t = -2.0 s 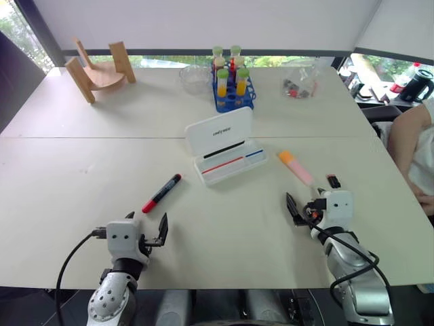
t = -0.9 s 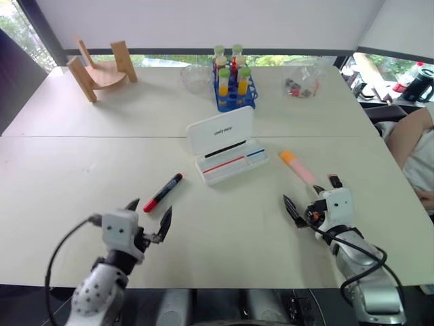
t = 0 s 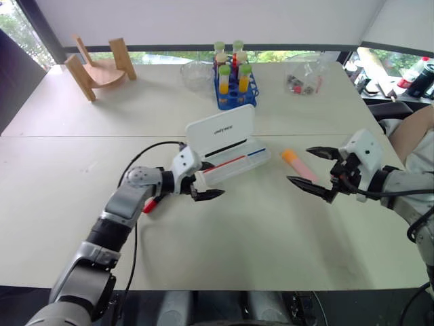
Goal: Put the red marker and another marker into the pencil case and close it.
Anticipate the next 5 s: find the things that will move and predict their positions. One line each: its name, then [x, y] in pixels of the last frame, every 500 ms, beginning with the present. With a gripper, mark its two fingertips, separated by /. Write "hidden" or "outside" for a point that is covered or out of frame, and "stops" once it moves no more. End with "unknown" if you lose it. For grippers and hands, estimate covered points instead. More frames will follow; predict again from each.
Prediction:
translucent white pencil case: [225, 145] [225, 145] [218, 169] [213, 179] stops
red and black marker: [162, 194] hidden [162, 194] hidden [162, 194] [162, 194] [155, 185] [134, 148] [203, 181] [205, 190] [205, 190]
left gripper: [215, 166]/[225, 192] [225, 175]/[231, 187] [204, 201]/[206, 205] [196, 206]/[198, 218] [179, 194]/[186, 214] [140, 184]/[162, 200] [152, 184]/[159, 188] [130, 149]/[137, 155] [201, 177]/[202, 185] [205, 172]/[203, 198] [174, 166]/[179, 201]
right gripper: [286, 177]/[306, 150] [288, 173]/[311, 147] [288, 166]/[311, 140] [284, 164]/[306, 136] [282, 163]/[302, 135] [277, 162]/[297, 133] [275, 159]/[294, 130] [275, 156]/[294, 127] [280, 171]/[298, 143] [283, 204]/[294, 172] [281, 175]/[302, 157]

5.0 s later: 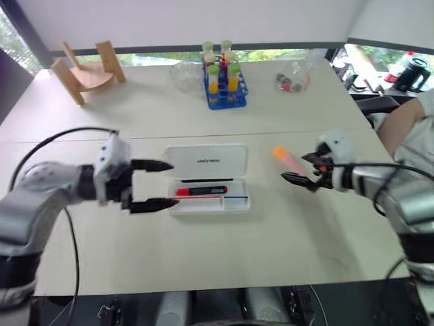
orange and pink highlighter: [292, 163] [263, 175] [224, 188] [201, 200] [197, 202] stops
small black and pink eraser: hidden hidden hidden [331, 175] [331, 175] [331, 175] [330, 174] [288, 181] [244, 198] [242, 200] [241, 202]
left gripper: [174, 166]/[179, 201] [157, 172]/[165, 206] [142, 170]/[153, 203] [149, 176]/[157, 213] [150, 170]/[159, 208] [165, 168]/[172, 204] [166, 165]/[172, 201] [166, 170]/[172, 205] [161, 169]/[168, 200] [148, 165]/[155, 185] [133, 149]/[136, 153]
right gripper: [281, 175]/[302, 157] [251, 185]/[264, 169] [218, 196]/[221, 179] [193, 207]/[195, 192] [198, 198]/[199, 165] [313, 181]/[338, 164] [317, 175]/[325, 171] [282, 183]/[286, 178] [242, 199]/[243, 187] [249, 194]/[250, 169] [257, 190]/[260, 156]

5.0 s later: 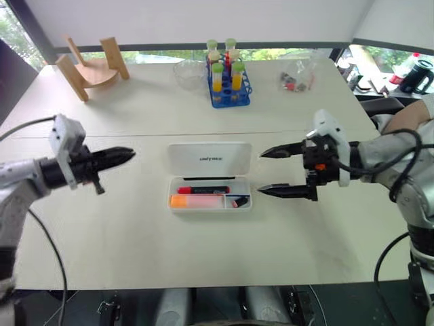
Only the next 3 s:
translucent white pencil case: [213, 179] [213, 179] [213, 179] [213, 179] [214, 184] [212, 194] [207, 196]
left gripper: [133, 149]/[136, 153] [184, 132]/[186, 134] [210, 197]/[211, 200] [162, 123]/[163, 126] [181, 152]/[182, 154] [189, 187]/[190, 189] [184, 194]/[185, 196]
right gripper: [257, 190]/[260, 156] [267, 196]/[273, 162] [276, 196]/[285, 164] [273, 194]/[284, 162] [272, 190]/[283, 159] stops

